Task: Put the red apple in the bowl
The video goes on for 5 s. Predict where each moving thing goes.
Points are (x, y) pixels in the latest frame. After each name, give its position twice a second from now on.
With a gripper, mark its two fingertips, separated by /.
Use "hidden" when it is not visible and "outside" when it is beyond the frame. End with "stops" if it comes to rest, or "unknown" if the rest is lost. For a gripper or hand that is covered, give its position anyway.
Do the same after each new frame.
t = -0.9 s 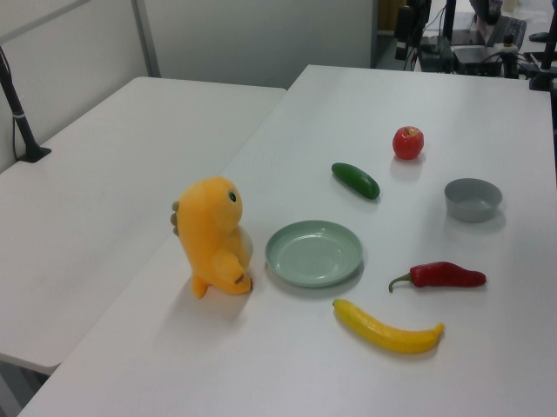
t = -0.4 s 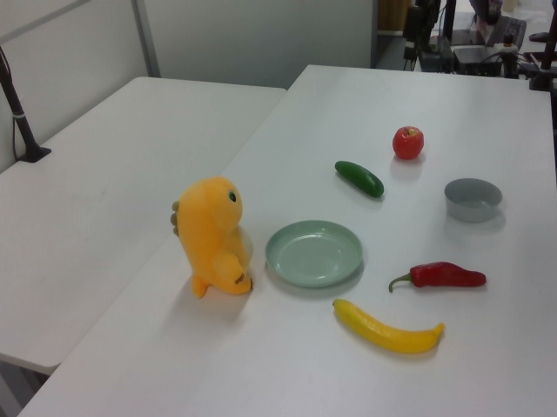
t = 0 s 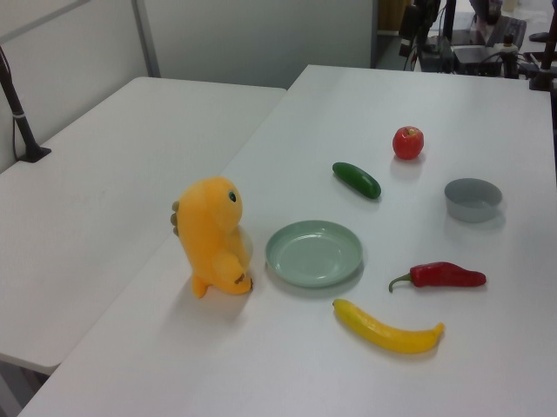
red apple: (408, 142) (408, 142) (408, 142) (408, 142) (408, 142) (409, 142) (408, 139) (406, 128) (419, 130) (438, 140) (462, 155)
gripper: (420, 45)/(405, 56) (440, 50)/(423, 62) (436, 78)/(420, 93) (432, 98)/(417, 115) (422, 112)/(408, 129) (420, 126)/(407, 145) (418, 131)/(409, 148) (413, 118)/(404, 134) (424, 114)/(418, 132) (440, 132)/(438, 151) (466, 144)/(469, 165)

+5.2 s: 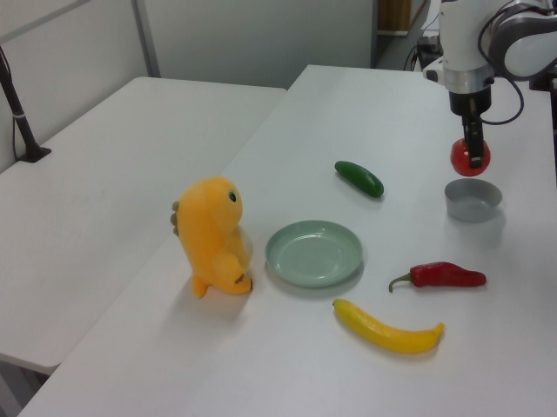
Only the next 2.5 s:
red apple: (470, 157) (474, 177) (476, 196) (469, 195) stops
gripper: (473, 146)/(476, 166) (478, 146)/(483, 171) (477, 146)/(484, 170) (452, 109)/(448, 130) (418, 73)/(401, 90) (401, 79)/(384, 95)

